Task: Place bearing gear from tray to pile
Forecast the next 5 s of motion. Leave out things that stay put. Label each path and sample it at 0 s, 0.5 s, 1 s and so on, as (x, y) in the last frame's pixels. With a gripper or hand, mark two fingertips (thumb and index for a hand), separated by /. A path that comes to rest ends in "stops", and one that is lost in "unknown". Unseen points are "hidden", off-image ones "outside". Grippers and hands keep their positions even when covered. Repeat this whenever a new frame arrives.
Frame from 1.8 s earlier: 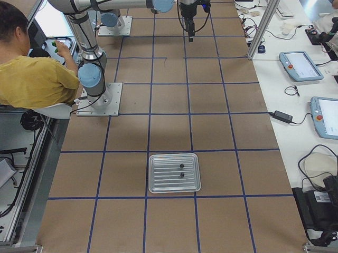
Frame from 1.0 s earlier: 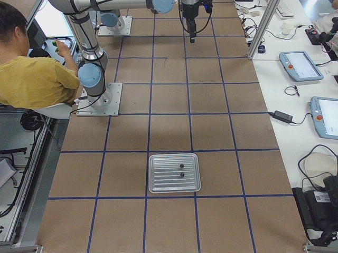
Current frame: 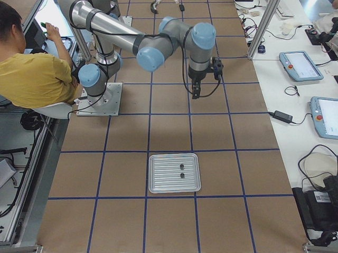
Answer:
small dark bearing gear: (182, 166) (182, 166) (182, 166) (182, 166) hidden hidden hidden hidden (204, 121) (198, 100) (186, 59)
hand on the right: (46, 32)/(46, 23) (46, 32)/(46, 24) (47, 33)/(45, 25) (47, 34)/(45, 25) (48, 35)/(46, 28) (49, 37)/(47, 30) (50, 38)/(48, 32) (51, 40)/(49, 34) (52, 42)/(50, 35) (52, 42)/(51, 35) (52, 39)/(51, 32)
robot's right gripper: (194, 84)/(194, 100) (187, 136)/(189, 153) (183, 154)/(185, 169) (182, 156)/(184, 170) (180, 159)/(182, 170) (180, 162)/(181, 170) (180, 163)/(181, 170) (181, 164)/(182, 168) (195, 143)/(195, 147) (204, 86)/(204, 89) (187, 48)/(187, 51)

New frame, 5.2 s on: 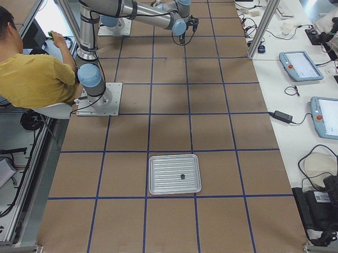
small dark bearing gear: (182, 44) (177, 52) hidden hidden hidden hidden (176, 55) (176, 55) (179, 49) (186, 32) (190, 23)
hand on the right: (52, 38)/(51, 32) (54, 37)/(53, 30) (57, 33)/(58, 26) (61, 30)/(63, 22) (61, 28)/(64, 21) (60, 28)/(62, 22) (59, 28)/(61, 22) (53, 28)/(53, 23) stops
robot's left gripper: outside outside outside (185, 6)/(185, 12) (184, 31)/(181, 38) (180, 45)/(177, 52) (179, 50)/(175, 57) (178, 53)/(176, 57) (179, 53)/(178, 55) (187, 36)/(186, 38) (191, 9)/(190, 10)
robot's right gripper: (183, 42)/(182, 45) (177, 45)/(176, 49) (188, 46)/(186, 56) (196, 82)/(197, 95) (190, 136)/(192, 152) (188, 160)/(193, 177) (184, 168)/(188, 182) (184, 170)/(187, 180) (184, 171)/(186, 179) (183, 174)/(184, 178) (183, 174)/(184, 178)

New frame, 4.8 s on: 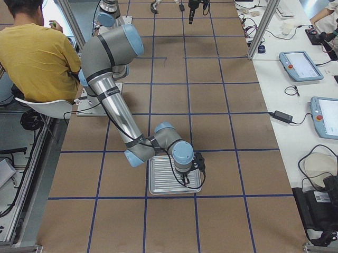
small dark bearing gear: hidden hidden (198, 150) (202, 110) (206, 69) (189, 48) (183, 46) (179, 49) stops
robot's left gripper: (191, 20)/(191, 22) outside/(184, 1) outside (172, 2)/(172, 3) (172, 4)/(172, 5) (171, 5)/(171, 6) (172, 2)/(171, 6) outside/(180, 2) (189, 1)/(188, 7) (191, 19)/(189, 26) (187, 37)/(185, 45)
robot's right gripper: (183, 174)/(184, 178) (185, 172)/(186, 176) (200, 145)/(201, 149) (211, 104)/(211, 107) (208, 67)/(208, 70) (190, 45)/(189, 47) (182, 42)/(181, 44) (180, 45)/(178, 49) (193, 46)/(191, 54) (201, 53)/(201, 64) (195, 47)/(195, 58)

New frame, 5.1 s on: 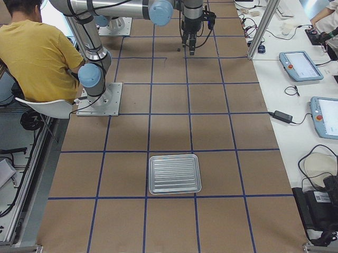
robot's left gripper: (187, 39)/(185, 46) (183, 44)/(181, 51) (181, 45)/(178, 52) (180, 46)/(178, 51) (180, 48)/(179, 50) (183, 42)/(183, 44) (193, 15)/(193, 17) (187, 1)/(187, 2) (178, 4)/(178, 5) (174, 3)/(174, 5) (172, 4)/(172, 5)
robot's right gripper: (193, 44)/(193, 56) (181, 31)/(182, 41) (185, 35)/(185, 45) (185, 36)/(185, 46) (184, 35)/(184, 46) (189, 33)/(190, 44) (190, 32)/(191, 43) (187, 33)/(188, 44) (184, 35)/(185, 46) stops

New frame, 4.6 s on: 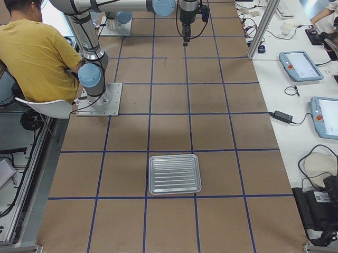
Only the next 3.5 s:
robot's left gripper: (173, 3)/(173, 5) (172, 4)/(172, 6) (172, 5)/(172, 6) (172, 2)/(172, 6) outside outside outside outside

